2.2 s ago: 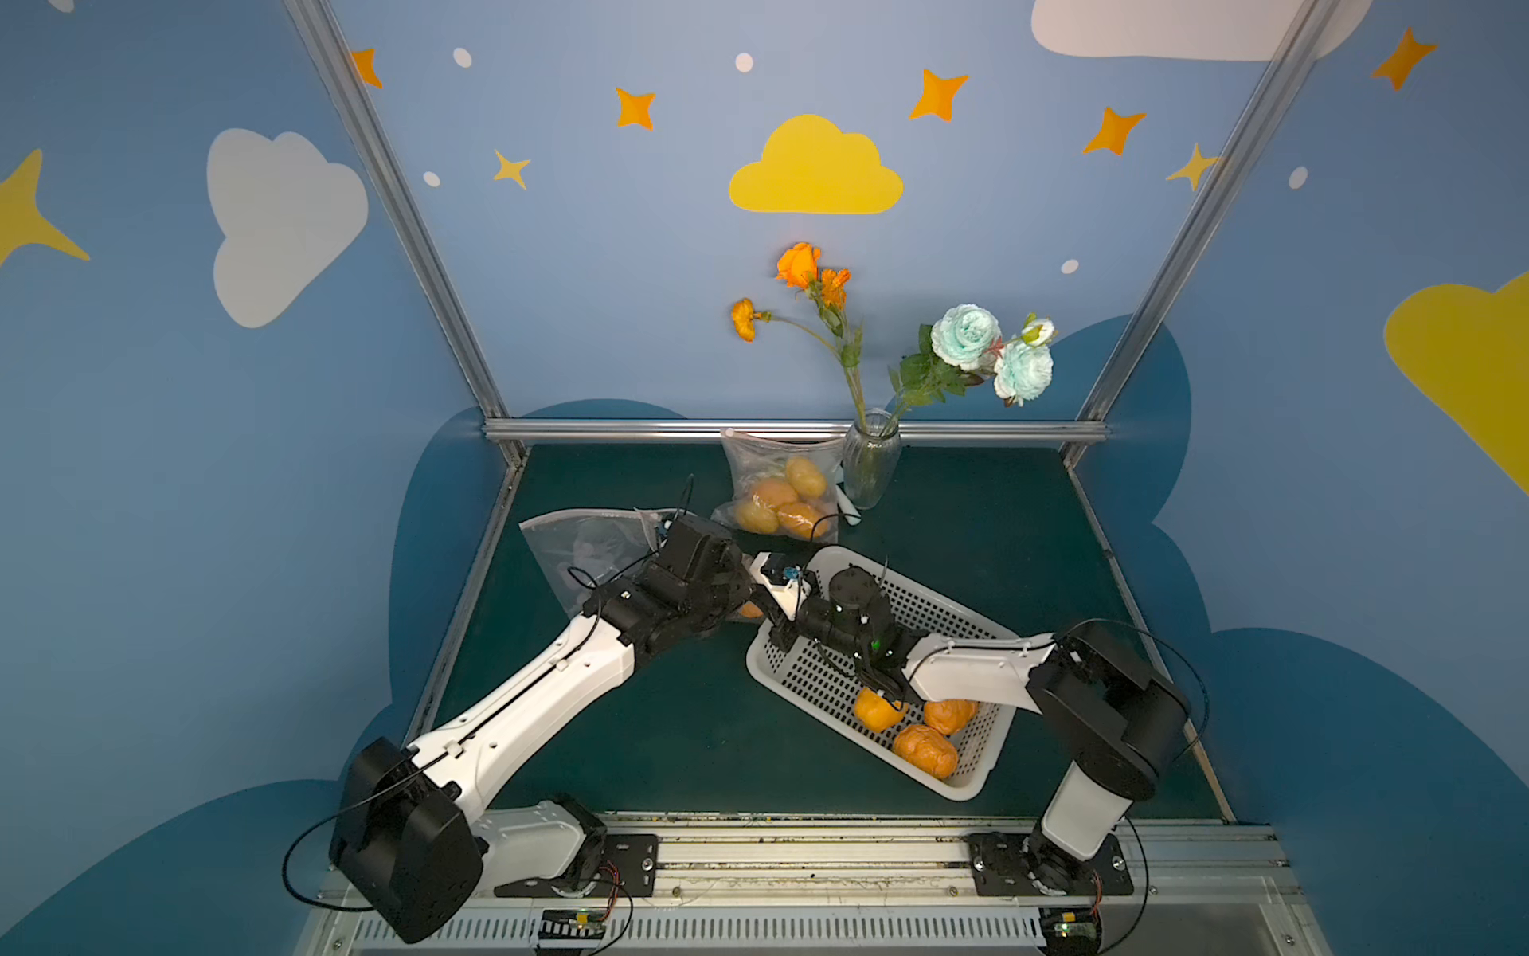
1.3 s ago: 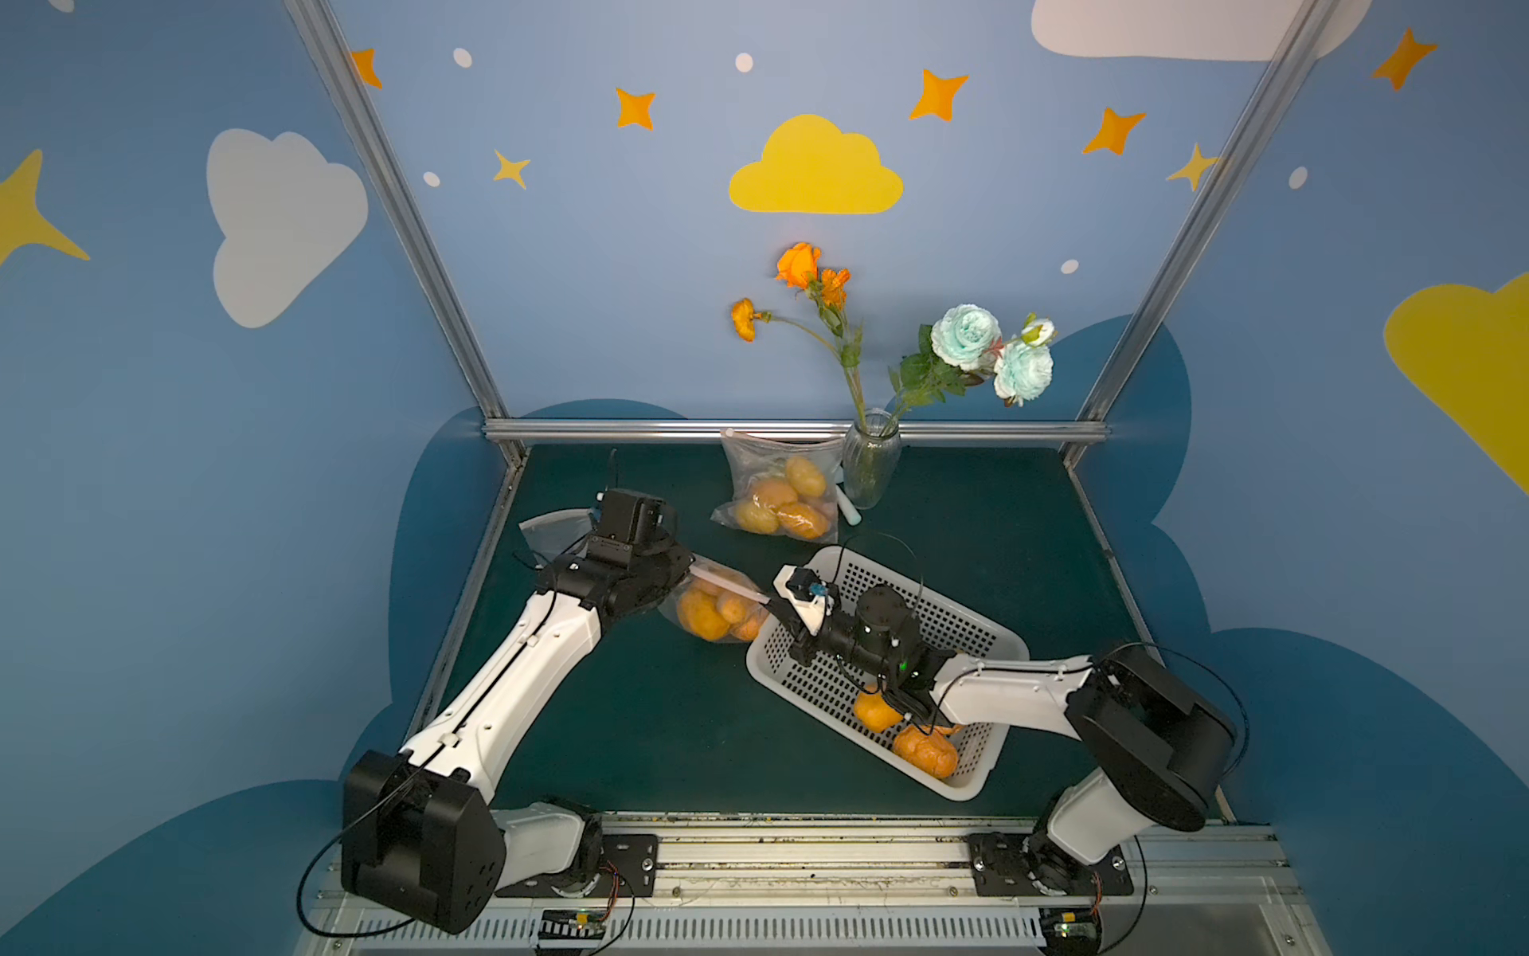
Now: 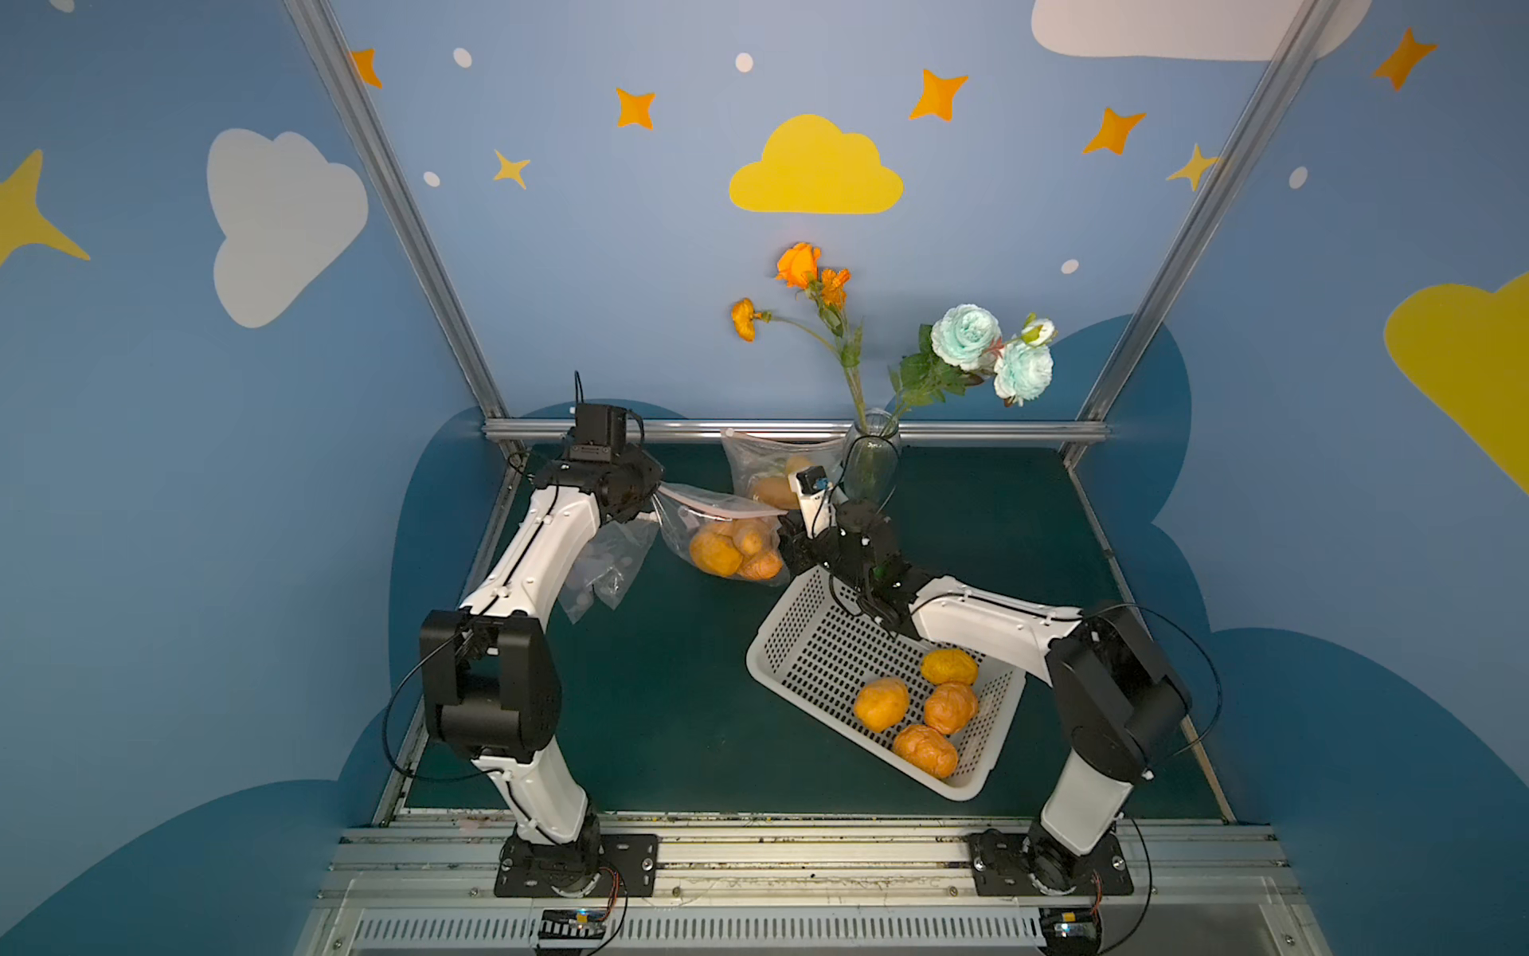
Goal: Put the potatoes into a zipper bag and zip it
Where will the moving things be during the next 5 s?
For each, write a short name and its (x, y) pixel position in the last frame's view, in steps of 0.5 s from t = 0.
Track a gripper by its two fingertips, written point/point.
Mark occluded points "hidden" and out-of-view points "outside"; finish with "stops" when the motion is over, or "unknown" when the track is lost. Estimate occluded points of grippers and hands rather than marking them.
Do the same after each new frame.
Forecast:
zipper bag filled with potatoes: (724, 535) (757, 535) (753, 540) (753, 545) (751, 536) (763, 535) (769, 544) stops
clear dotted zipper bag: (590, 554) (590, 554) (590, 554) (590, 554) (592, 551) (602, 542) (591, 516) (616, 489) (682, 485) (701, 494) (706, 500)
left gripper: (659, 485)/(657, 492) (707, 490)/(702, 497) (674, 495)/(662, 519) (626, 559)/(607, 590) (626, 556)/(613, 579) (624, 554)/(617, 566) (614, 542)/(610, 549) (625, 536)/(626, 543) (669, 543)/(672, 550) (686, 550)/(688, 557) (691, 551)/(693, 559)
right gripper: (779, 521)/(784, 514) (822, 509)/(824, 502) (812, 511)/(815, 504) (819, 521)/(822, 514) (807, 506)/(809, 499) (813, 497)/(815, 490) (824, 499)/(824, 483) (816, 516)/(804, 490) (799, 529)/(777, 500) (786, 512)/(772, 491) (778, 494)/(773, 483)

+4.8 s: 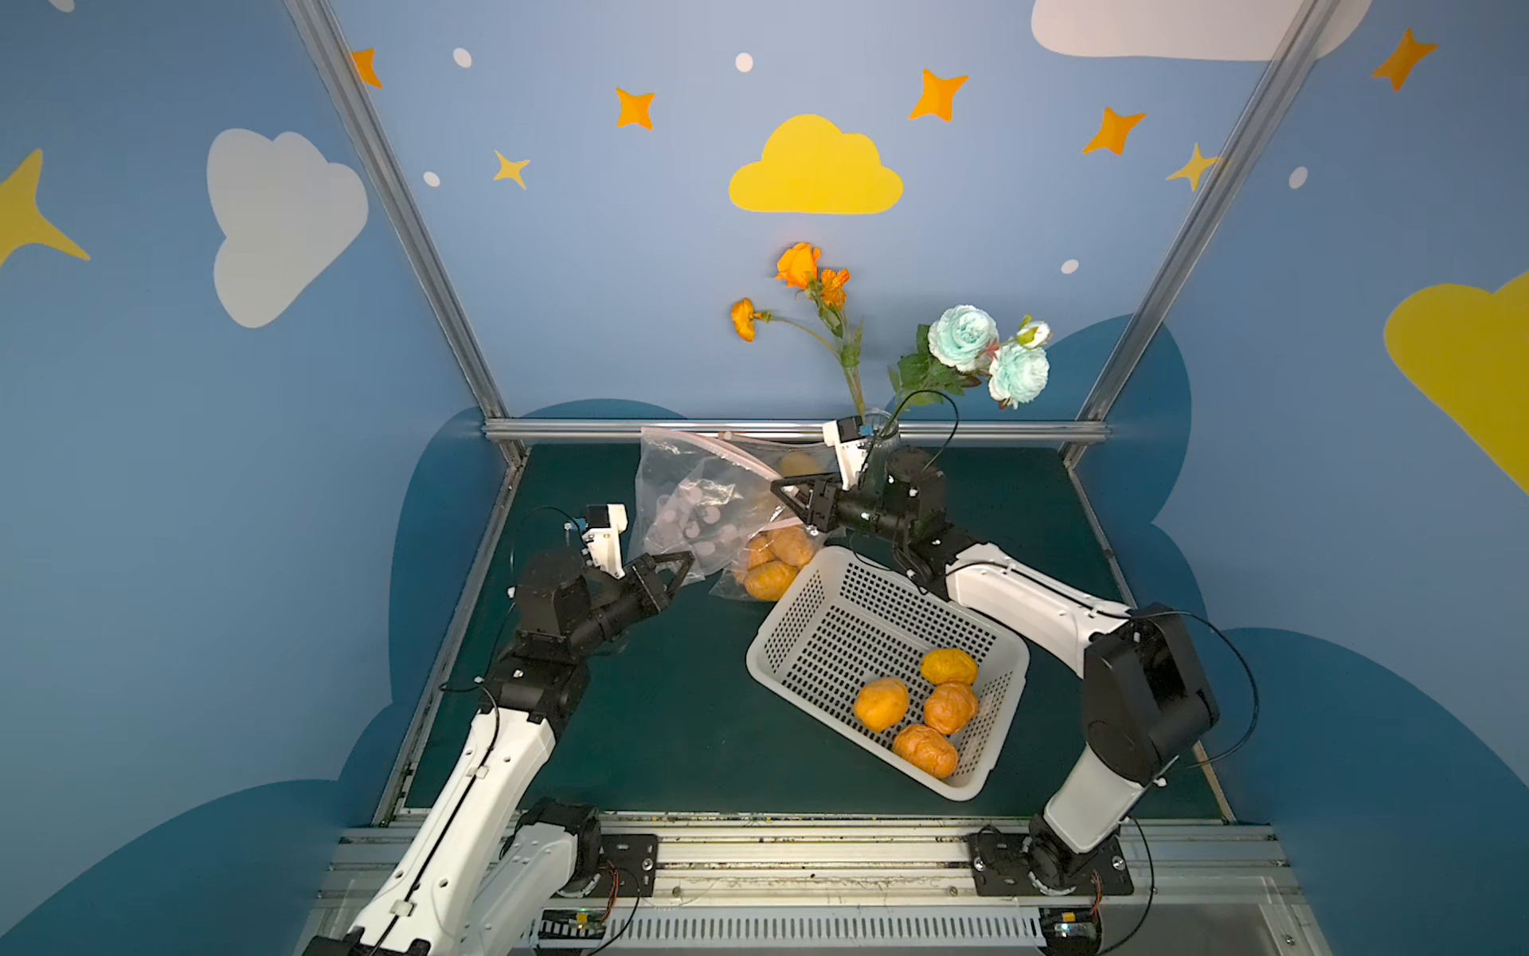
clear dotted zipper bag: (702, 500) (712, 500) (681, 559) (676, 587) (671, 610) (671, 611) (666, 607) (666, 569) (669, 595) stops
left gripper: (688, 554)/(690, 562) (695, 545)/(698, 554) (600, 576)/(609, 600) (608, 572)/(620, 593) (617, 565)/(632, 585) (632, 553)/(645, 570) (638, 557)/(643, 566) (666, 552)/(669, 559) (695, 562)/(698, 569) stops
right gripper: (779, 497)/(772, 483) (776, 490)/(774, 483) (726, 531)/(726, 523) (714, 561)/(716, 554) (704, 587)/(707, 579) (702, 591)/(705, 584) (702, 595)/(705, 588) (698, 607)/(710, 597) (702, 559)/(707, 545) (707, 562)/(710, 552) (714, 562)/(717, 554)

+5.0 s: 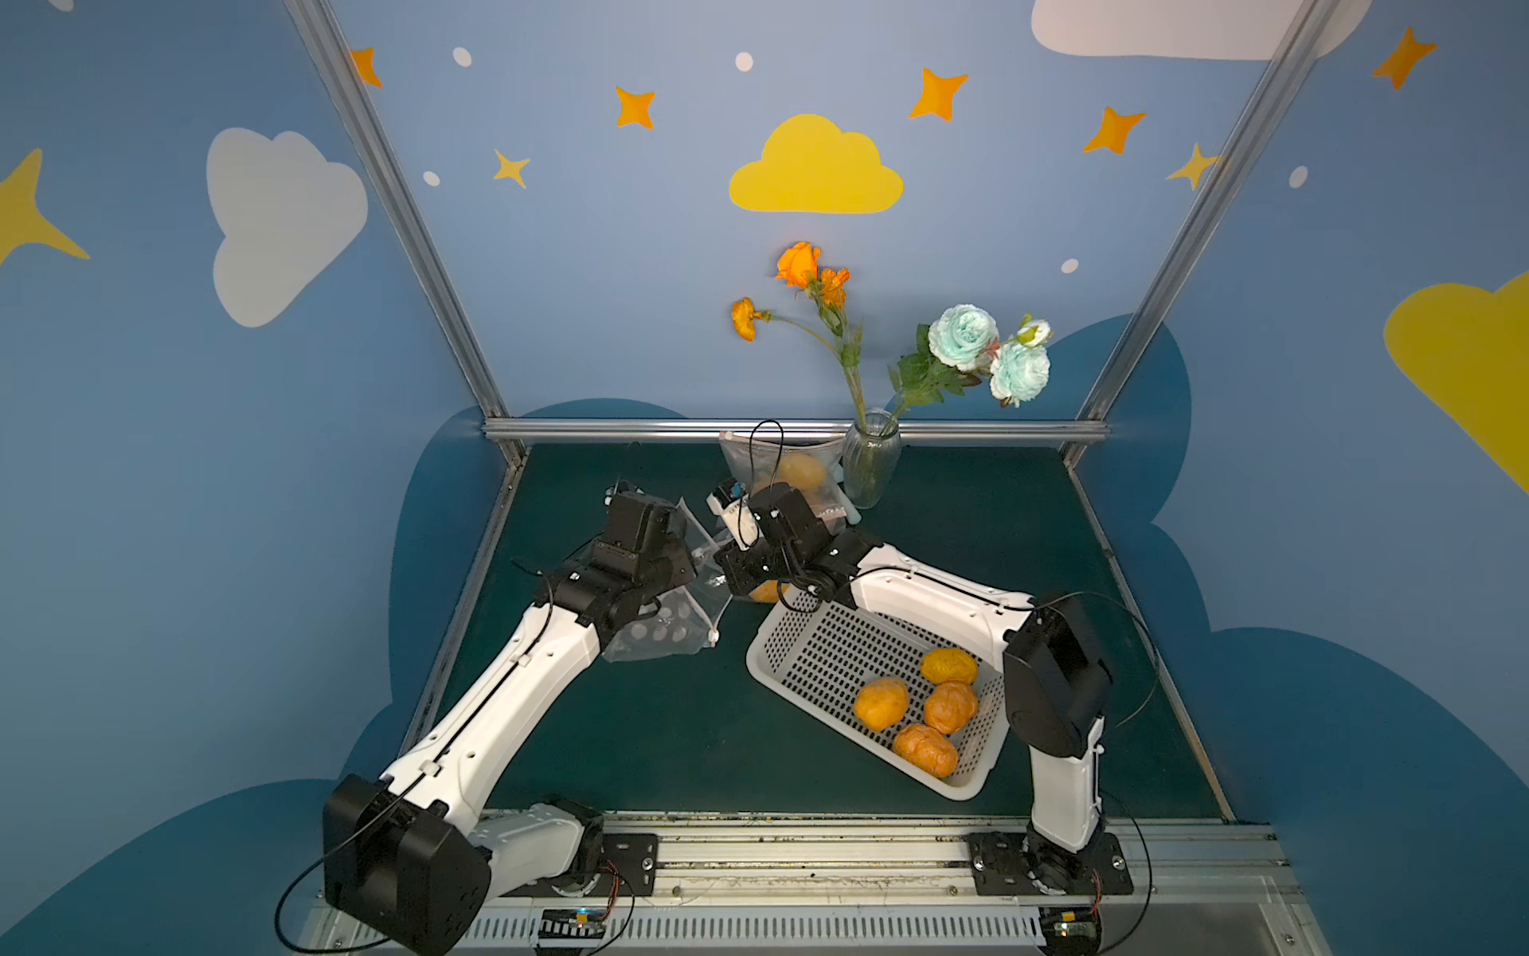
clear dotted zipper bag: (669, 590) (671, 605) (676, 615) (682, 625) stops
yellow-orange potato: (882, 705) (882, 705) (882, 705) (882, 705) (880, 706) (874, 711) (857, 718) (843, 715) (842, 714) (837, 707) (832, 694)
left gripper: (688, 559)/(690, 566) (659, 581)/(662, 588) (664, 600)/(666, 607) (668, 618)/(670, 626) (671, 633)/(673, 641) stops
right gripper: (714, 562)/(717, 554) (731, 576)/(736, 564) (777, 614)/(794, 606) (823, 653)/(852, 648) (858, 687)/(898, 685) (850, 703)/(894, 707) (834, 713)/(877, 715) (832, 716)/(867, 708) (816, 721)/(857, 711) (812, 714)/(852, 703) (814, 698)/(845, 684)

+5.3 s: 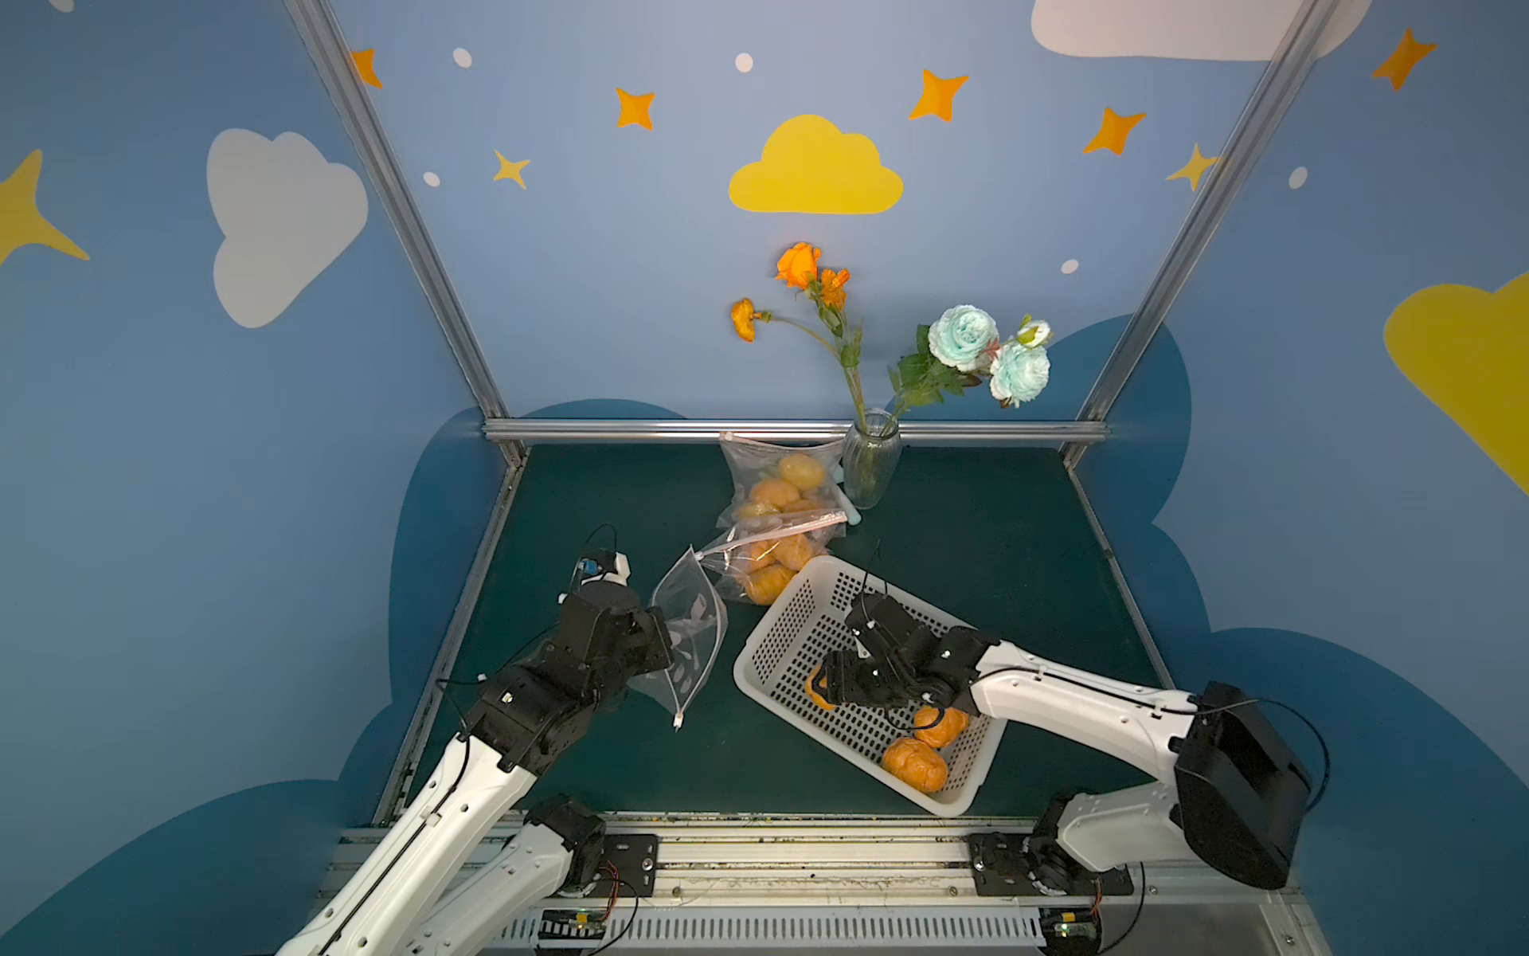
clear dotted zipper bag: (681, 636) (687, 637) (691, 639) (682, 646) (688, 633) (701, 609) stops
yellow-orange potato: (829, 686) (779, 639) (731, 606) (714, 621) (699, 636) stops
left gripper: (666, 633)/(669, 641) (673, 636)/(676, 643) (678, 638)/(681, 645) (675, 638)/(678, 645) (689, 618)/(691, 625) (702, 594)/(705, 601) stops
right gripper: (815, 688)/(841, 672) (764, 655)/(794, 634) (716, 632)/(750, 608) (698, 642)/(729, 617) (708, 620)/(738, 596) (730, 582)/(761, 563) (796, 569)/(802, 541) (875, 605)/(879, 572) (928, 645)/(946, 619) (937, 662)/(963, 652) (919, 666)/(955, 670)

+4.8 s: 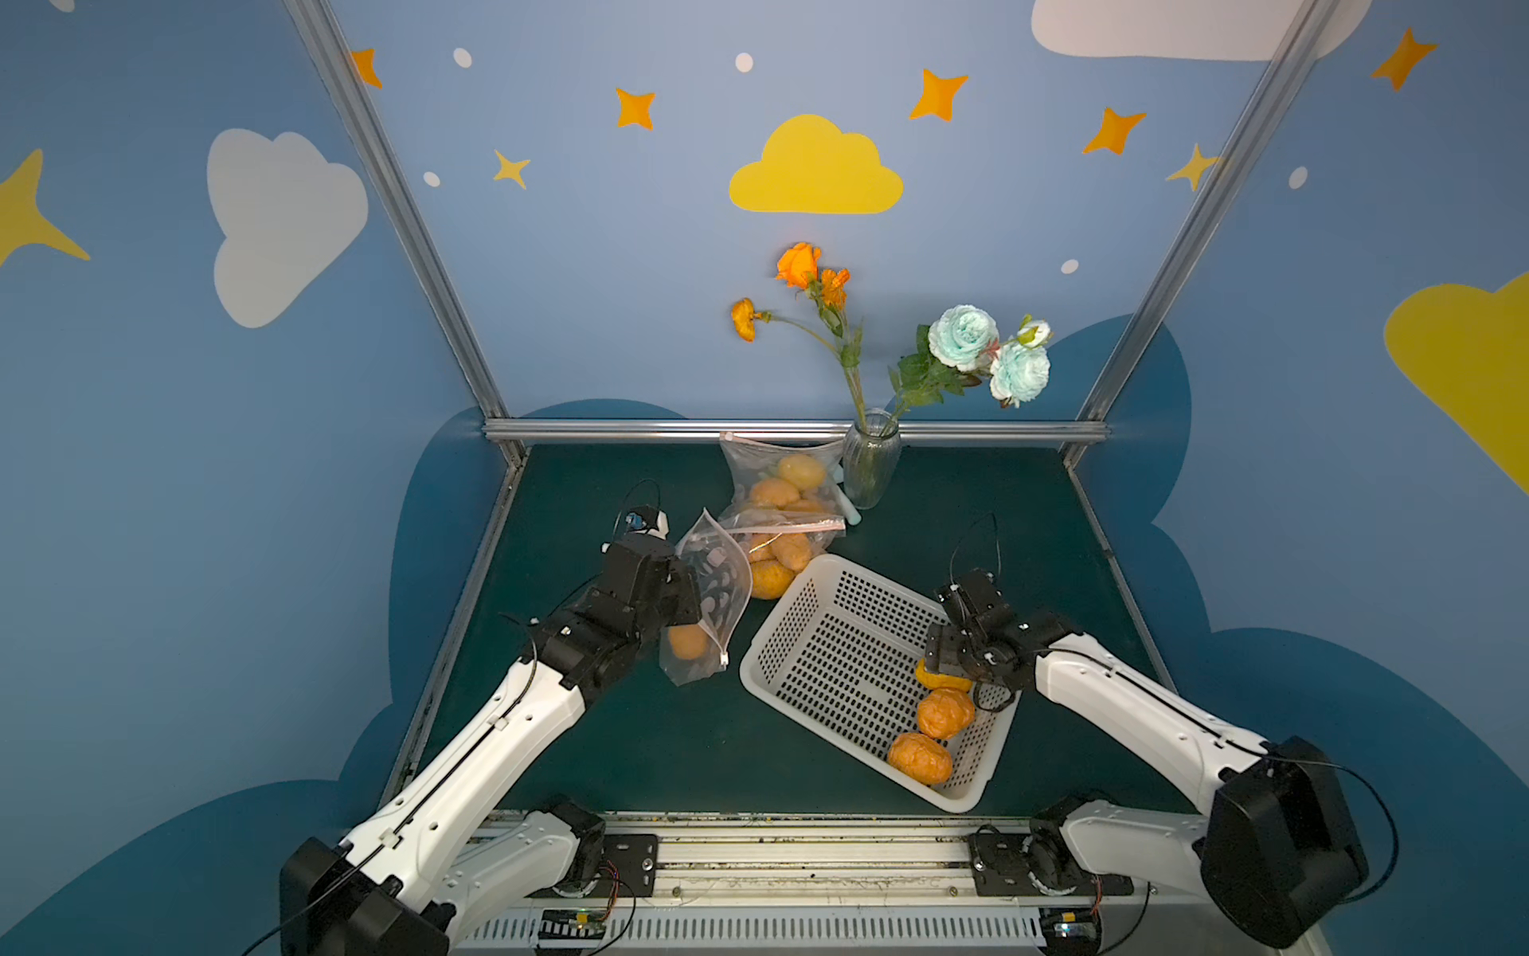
clear dotted zipper bag: (702, 600) (702, 600) (705, 601) (707, 605) (708, 612) (709, 620) (710, 622) (709, 625) (700, 636) stops
yellow-orange potato: (688, 638) (688, 638) (688, 638) (688, 639) (688, 642) (688, 645) (688, 645) (687, 646) (676, 662) (670, 672) (666, 672)
small yellow potato: (944, 674) (927, 676) (917, 672) (906, 662) (893, 639) (879, 616) (791, 574) (734, 607) (745, 612) (704, 624) (688, 626)
left gripper: (695, 593)/(698, 600) (695, 593)/(698, 600) (700, 594)/(702, 601) (701, 598)/(704, 605) (699, 606)/(701, 614) (696, 615)/(698, 622) (697, 617)/(700, 624) (695, 617)/(697, 624) (688, 626)/(690, 633) stops
right gripper: (929, 667)/(963, 669) (903, 664)/(944, 672) (894, 654)/(935, 662) (886, 646)/(921, 647) (879, 640)/(897, 625) (871, 634)/(872, 602) (782, 583)/(806, 559) (720, 610)/(746, 588) (729, 614)/(755, 593) (717, 620)/(743, 599) (762, 617)/(781, 590)

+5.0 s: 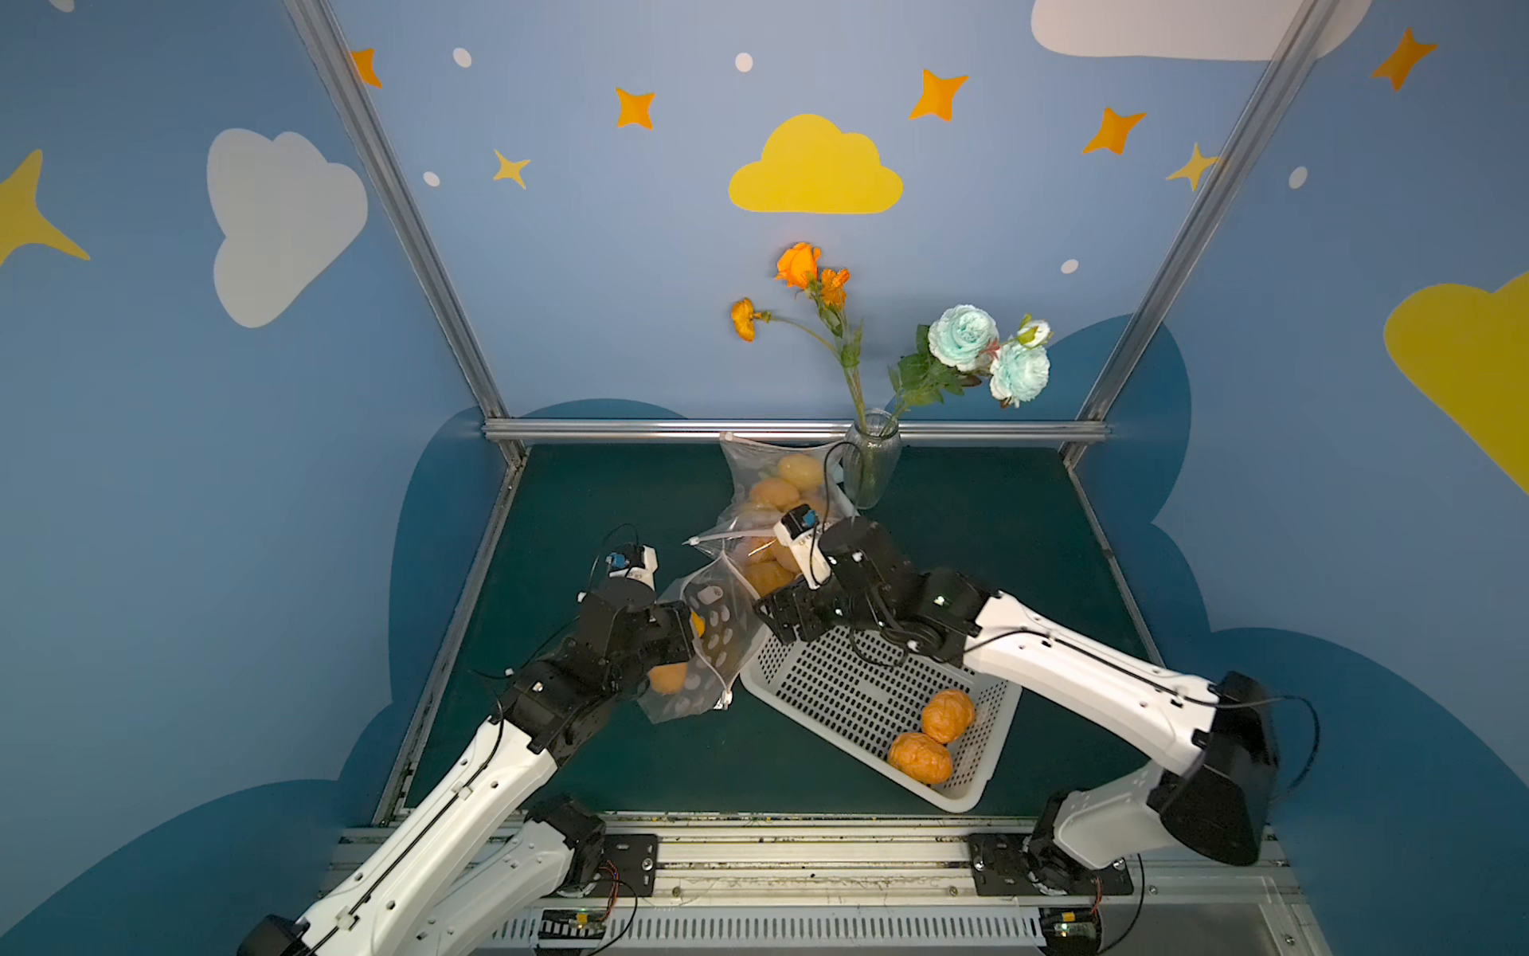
round orange-brown potato: (946, 715) (946, 715) (945, 716) (942, 716) (931, 709) (924, 706) (921, 707) (883, 674) (820, 618) (749, 597) (724, 614)
right gripper: (762, 617)/(781, 590) (845, 631)/(865, 607) (894, 666)/(927, 659) (907, 712)/(954, 720) (900, 709)/(948, 714) (895, 707)/(943, 710) (894, 706)/(942, 710) (858, 674)/(900, 670) (800, 621)/(830, 605) (730, 608)/(758, 584) (705, 621)/(733, 597)

